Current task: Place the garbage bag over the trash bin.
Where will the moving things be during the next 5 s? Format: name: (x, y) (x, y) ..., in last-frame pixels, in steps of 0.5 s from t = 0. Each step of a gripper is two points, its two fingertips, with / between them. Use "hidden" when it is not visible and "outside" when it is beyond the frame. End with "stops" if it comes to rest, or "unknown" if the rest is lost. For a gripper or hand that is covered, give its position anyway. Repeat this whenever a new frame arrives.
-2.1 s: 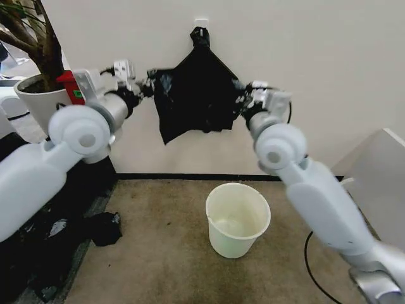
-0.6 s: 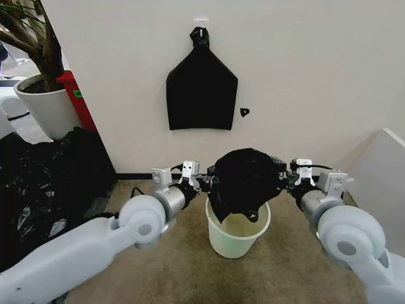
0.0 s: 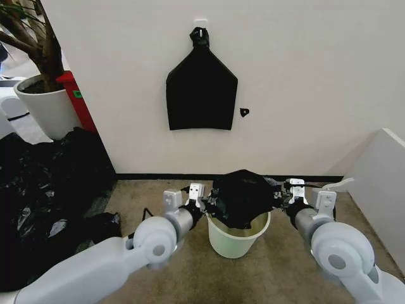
black garbage bag: (243, 198) (232, 201) (238, 207) (242, 213) (241, 217) (241, 222) (240, 225) (240, 228) (239, 227) (239, 222) (234, 219)
robot's left gripper: (218, 195)/(218, 195) (188, 200)/(188, 200) (192, 204)/(192, 204) (201, 216)/(202, 216) (191, 208)/(191, 208) (199, 221)/(199, 221) (205, 245)/(205, 245) (204, 234)/(204, 234) (204, 230)/(204, 230) (202, 218)/(202, 218) (194, 214)/(194, 214)
robot's right gripper: (273, 188)/(273, 188) (269, 186)/(269, 186) (275, 190)/(275, 190) (285, 206)/(285, 206) (281, 193)/(281, 193) (282, 210)/(282, 210) (286, 231)/(286, 231) (281, 230)/(280, 230) (279, 221)/(279, 221) (277, 216)/(277, 216) (273, 217)/(273, 217)

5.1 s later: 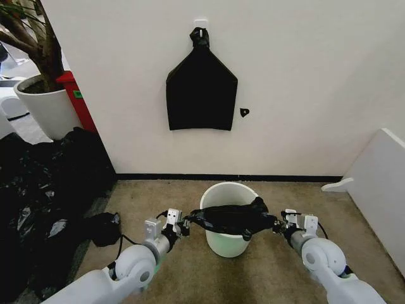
robot's left gripper: (192, 215)/(192, 215) (200, 225)/(200, 225) (202, 229)/(202, 229) (202, 234)/(202, 234) (201, 233)/(201, 233) (196, 224)/(197, 224) (192, 213)/(192, 213) (193, 214)/(193, 214) (191, 210)/(191, 210) (192, 214)/(192, 214) (189, 210)/(194, 212)
robot's right gripper: (273, 218)/(273, 218) (276, 225)/(276, 225) (276, 223)/(276, 223) (274, 232)/(274, 232) (277, 235)/(277, 235) (274, 226)/(274, 226) (276, 219)/(276, 219) (275, 215)/(274, 215) (273, 212)/(273, 212) (270, 215)/(270, 215) (276, 214)/(267, 215)

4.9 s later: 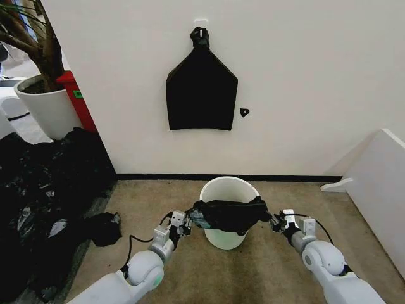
robot's left gripper: (191, 210)/(193, 211) (182, 209)/(196, 215) (175, 210)/(195, 220) (170, 211)/(190, 221) (169, 214)/(189, 228) (142, 193)/(168, 202) (113, 192)/(144, 196) (103, 193)/(135, 195) (102, 191)/(133, 193) (107, 191)/(137, 193) (109, 190)/(140, 190)
robot's right gripper: (274, 214)/(268, 214) (283, 221)/(266, 222) (286, 218)/(265, 220) (290, 218)/(268, 220) (296, 226)/(273, 228) (306, 195)/(282, 195) (297, 165)/(276, 168) (263, 158)/(247, 164) (251, 168)/(238, 177) (246, 176)/(235, 188) (238, 183)/(230, 191)

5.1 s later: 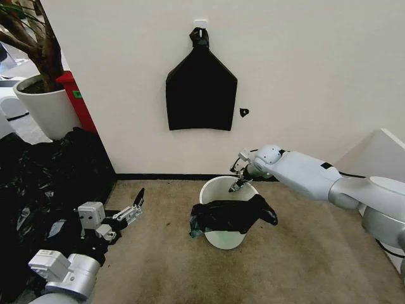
black garbage bag: (232, 215) (230, 215) (233, 212) (232, 206) (232, 199) (229, 209) (226, 220) (225, 226) stops
white trash bin: (229, 211) (228, 210) (234, 202) (238, 198) (243, 195) (242, 206) (239, 217) (237, 222) stops
robot's left gripper: (109, 190)/(140, 190) (110, 189)/(140, 188) (111, 190)/(141, 190) (111, 191)/(142, 190) (113, 193)/(144, 192) (120, 193)/(150, 194) (125, 196)/(155, 197) (126, 194)/(156, 196) (136, 200)/(165, 202) (148, 199)/(173, 199) (174, 203)/(197, 206)
robot's right gripper: (237, 184)/(229, 191) (235, 185)/(234, 186) (244, 182)/(244, 182) (265, 179)/(265, 179) (274, 194)/(274, 194) (266, 212)/(266, 212) (263, 223)/(263, 223) (268, 230)/(261, 225) (295, 216)/(273, 205) (301, 180)/(275, 177) (312, 177)/(285, 173)

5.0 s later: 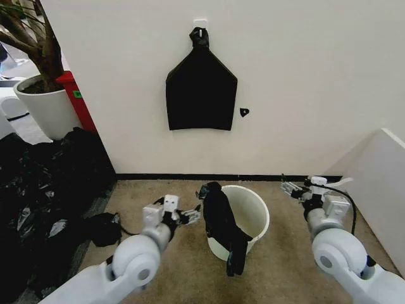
black garbage bag: (225, 227) (225, 227) (225, 227) (225, 227) (224, 227) (221, 227) (221, 229) (224, 225) (225, 201) (225, 182) (226, 176)
white trash bin: (237, 222) (237, 222) (237, 222) (237, 222) (237, 222) (235, 222) (237, 223) (241, 218) (245, 198) (248, 182) (251, 178)
robot's left gripper: (174, 203)/(197, 206) (187, 213)/(211, 218) (192, 212)/(216, 215) (197, 210)/(220, 212) (195, 215)/(217, 217) (196, 217)/(214, 218) (203, 219)/(209, 219) (208, 210)/(208, 210) (213, 188)/(214, 188) (214, 166)/(214, 166) (216, 161)/(216, 161)
robot's right gripper: (312, 177)/(285, 173) (325, 186)/(297, 180) (330, 192)/(301, 185) (328, 194)/(300, 187) (327, 196)/(299, 189) (327, 196)/(299, 189) (328, 196)/(300, 188) (329, 191)/(300, 183) (299, 181)/(272, 175) (254, 171)/(232, 166) (245, 171)/(229, 165)

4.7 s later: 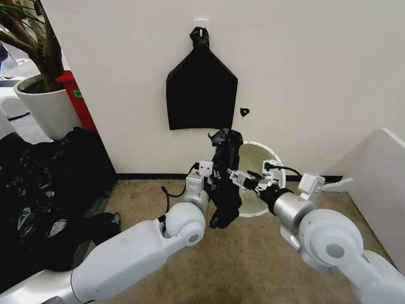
black garbage bag: (225, 178) (227, 174) (228, 172) (229, 172) (234, 168) (237, 168) (231, 168) (222, 164) (218, 160) (215, 163) (211, 166)
white trash bin: (249, 179) (252, 177) (253, 174) (252, 173) (240, 170) (231, 171) (222, 175) (213, 174) (206, 169) (204, 166) (201, 163)
robot's left gripper: (215, 164)/(215, 164) (217, 160)/(217, 160) (217, 157)/(218, 157) (217, 156)/(217, 156) (208, 154)/(209, 154) (201, 154)/(201, 154) (193, 155)/(193, 155) (181, 153)/(181, 153) (174, 154)/(174, 154) (175, 152)/(175, 152) (169, 154)/(169, 154)
robot's right gripper: (246, 170)/(227, 165) (244, 172)/(230, 165) (239, 168)/(236, 166) (244, 165)/(244, 165) (266, 164)/(265, 164) (283, 165)/(283, 165) (278, 160)/(277, 160) (275, 160)/(271, 160) (298, 149)/(281, 143) (280, 175)/(260, 167) (276, 182)/(259, 176)

